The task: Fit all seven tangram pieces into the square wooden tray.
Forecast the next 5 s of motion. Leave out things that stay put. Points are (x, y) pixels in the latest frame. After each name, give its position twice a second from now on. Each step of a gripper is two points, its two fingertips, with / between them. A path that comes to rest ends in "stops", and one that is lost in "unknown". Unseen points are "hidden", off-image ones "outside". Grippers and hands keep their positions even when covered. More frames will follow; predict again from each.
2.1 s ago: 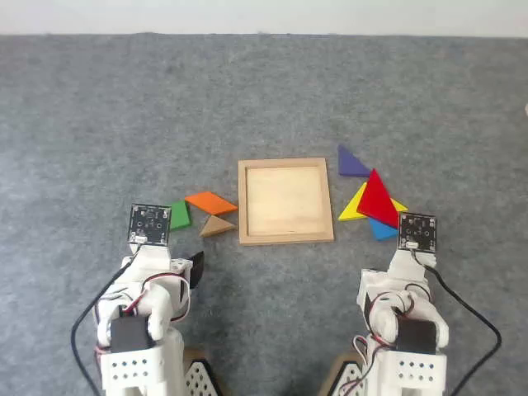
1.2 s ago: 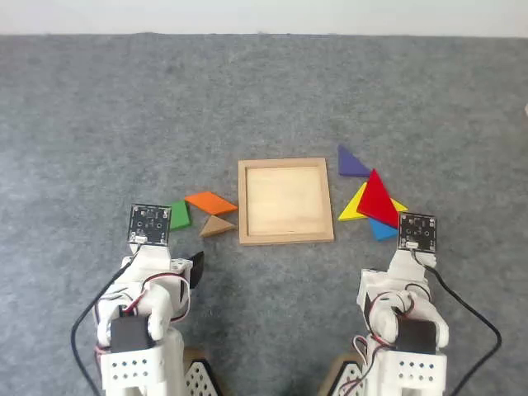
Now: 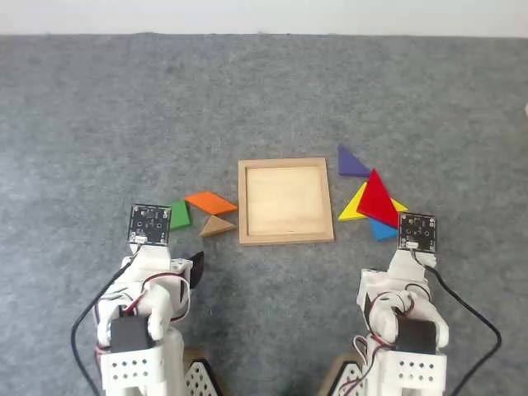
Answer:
large red triangle: (377, 202) (377, 202) (377, 202) (377, 202) (377, 202) (377, 202) (377, 202) hidden hidden (380, 211) (380, 224)
small blue triangle: (381, 229) (381, 229) (381, 229) (381, 229) (381, 229) hidden hidden (381, 229) hidden (382, 235) (381, 251)
right gripper: (378, 270)/(399, 271) (378, 270)/(399, 271) (378, 269)/(400, 270) (381, 265)/(401, 265) (384, 261)/(403, 261) (394, 271)/(410, 262) (389, 239)/(404, 228) (368, 208)/(385, 195) (369, 213)/(388, 198) (371, 207)/(389, 193) (370, 193)/(387, 181)

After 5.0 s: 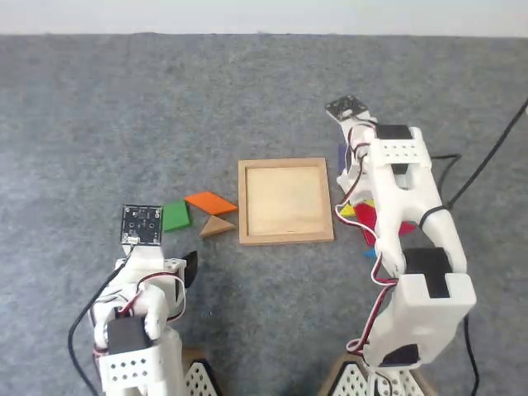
large red triangle: (380, 224) (380, 224) hidden (383, 221) (391, 230) (397, 238) (399, 241) (411, 238) (437, 258) stops
small blue triangle: (381, 251) (381, 251) (381, 251) (381, 253) (379, 261) (379, 264) stops
right gripper: (370, 193)/(387, 181) (375, 215)/(393, 201) (370, 239)/(389, 224) (383, 235)/(399, 220) (391, 239)/(407, 224) (397, 253)/(413, 238) (398, 259)/(415, 243) (405, 248)/(422, 233) (428, 233)/(444, 219) (434, 252)/(451, 238) (428, 268)/(447, 253)

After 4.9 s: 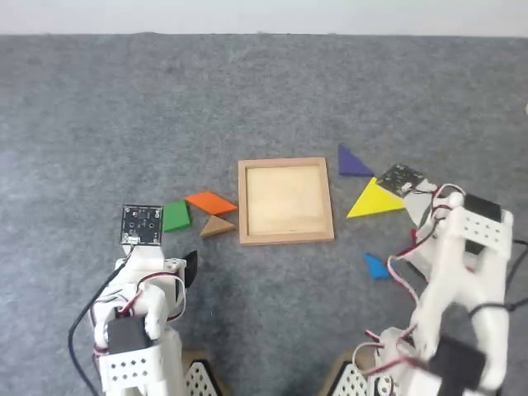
large red triangle: (437, 258) (437, 258) (437, 258) (438, 259) (439, 267) (442, 274) hidden (441, 277) (433, 270) (422, 260) (412, 251)
right gripper: (428, 266)/(446, 252) (428, 275)/(451, 256) (424, 278)/(451, 256) (422, 282)/(452, 257) (425, 284)/(453, 262) (436, 281)/(458, 264) (431, 303)/(455, 285) (432, 307)/(456, 288) (434, 296)/(456, 278) (434, 281)/(455, 266) (435, 267)/(454, 254)

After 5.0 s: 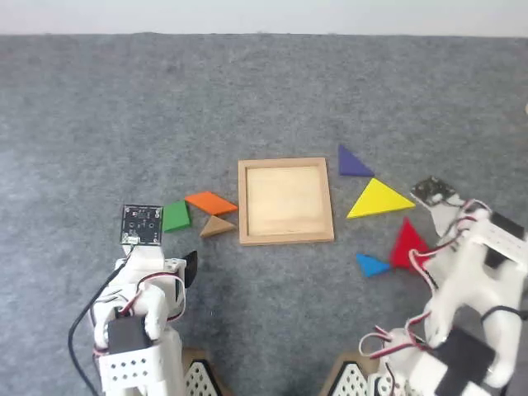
large red triangle: (412, 251) (411, 244) hidden (417, 252) (417, 252) (417, 253) (419, 261) (422, 273) stops
right gripper: (435, 267)/(454, 254) (440, 258)/(459, 249) (411, 249)/(433, 238) (396, 247)/(428, 233) (392, 253)/(429, 235) (390, 259)/(430, 237) (391, 262)/(433, 241) (397, 262)/(438, 247) (400, 269)/(441, 251) (399, 283)/(440, 260) (399, 297)/(438, 268)

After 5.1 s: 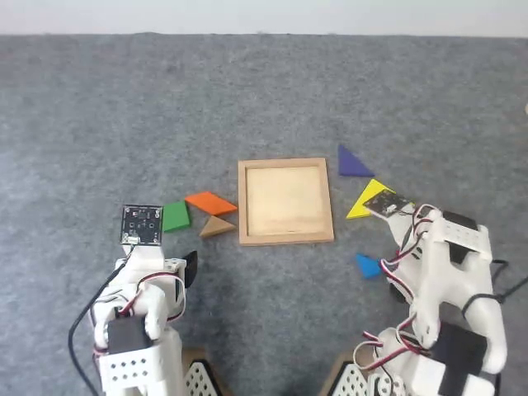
large red triangle: (421, 276) (417, 284) (425, 283) (450, 274) (444, 258) (394, 227) (344, 195) (306, 192) (292, 197) stops
right gripper: (398, 299)/(438, 270) (398, 309)/(435, 275) (407, 307)/(442, 274) (426, 288)/(462, 264) (419, 267)/(452, 248) (373, 232)/(405, 214) (328, 198)/(358, 181) (290, 195)/(319, 176) (275, 201)/(303, 182) (283, 217)/(308, 198) (294, 234)/(313, 218)

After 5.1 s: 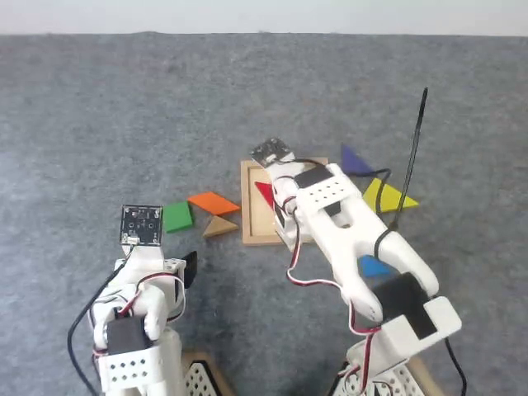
large red triangle: (289, 198) (289, 197) (285, 177) stops
right gripper: (296, 237)/(314, 222) (287, 228)/(305, 213) (290, 197)/(305, 185) (299, 191)/(313, 181) (391, 189)/(407, 181) (373, 184)/(395, 196) (371, 180)/(396, 205) (372, 177)/(401, 205) (369, 175)/(401, 204) (365, 179)/(399, 205) (361, 186)/(397, 208)

